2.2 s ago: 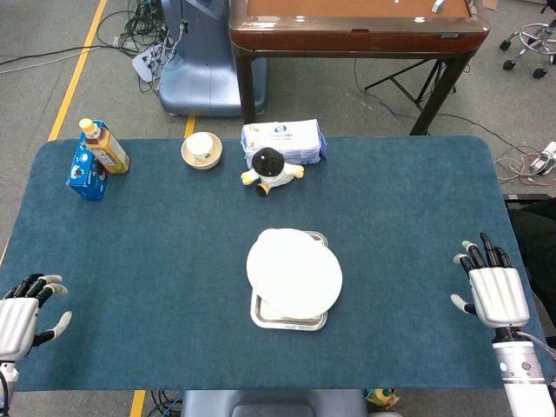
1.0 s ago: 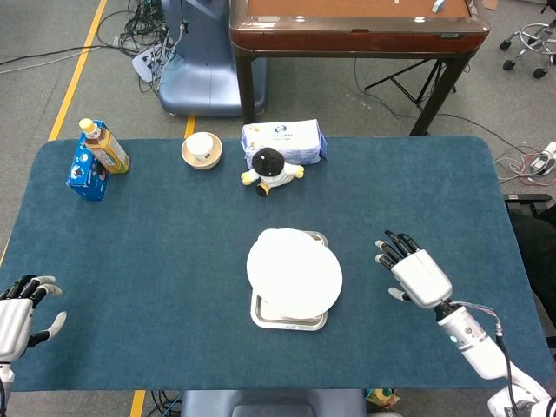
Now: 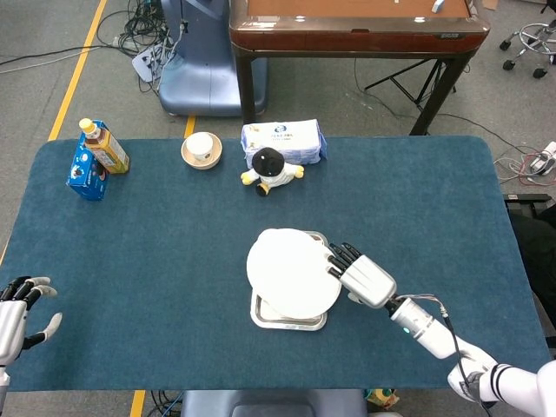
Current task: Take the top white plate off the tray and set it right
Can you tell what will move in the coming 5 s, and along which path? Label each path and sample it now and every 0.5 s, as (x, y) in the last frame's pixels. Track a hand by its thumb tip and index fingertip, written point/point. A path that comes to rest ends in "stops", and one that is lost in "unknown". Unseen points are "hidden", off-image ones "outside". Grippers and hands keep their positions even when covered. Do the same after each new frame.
white round plate: (301, 279) (300, 279) (297, 278) (292, 274) (288, 270) (287, 269) (286, 268) (286, 266) (287, 264) (285, 263) (281, 264)
right robot hand: (348, 295)/(328, 270) (338, 295)/(319, 272) (330, 295)/(312, 274) (325, 294)/(308, 276) (324, 294)/(307, 276) (324, 294)/(307, 277) (321, 295)/(306, 281) (318, 295)/(306, 283) (318, 295)/(307, 283) (312, 292)/(303, 283) (308, 291)/(299, 281)

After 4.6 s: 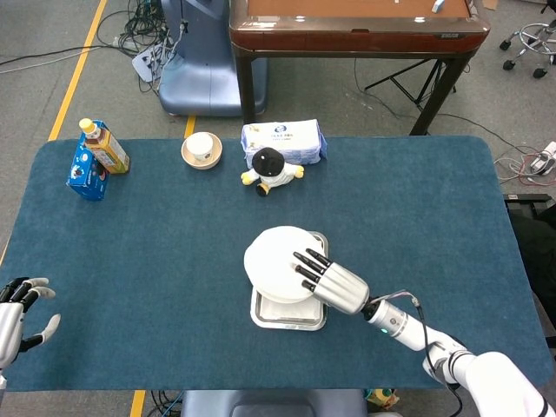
white round plate: (284, 263) (280, 264) (281, 262) (303, 246) (339, 229) (365, 225) (370, 225) (371, 230) stops
right robot hand: (311, 292)/(301, 282) (308, 290)/(298, 281) (309, 286)/(300, 277) (329, 272)/(322, 263) (359, 257)/(353, 247) (376, 249)/(372, 240) (376, 248)/(372, 237) (375, 250)/(366, 232) (373, 255)/(358, 231) (405, 270)/(394, 235) (450, 288)/(449, 243)

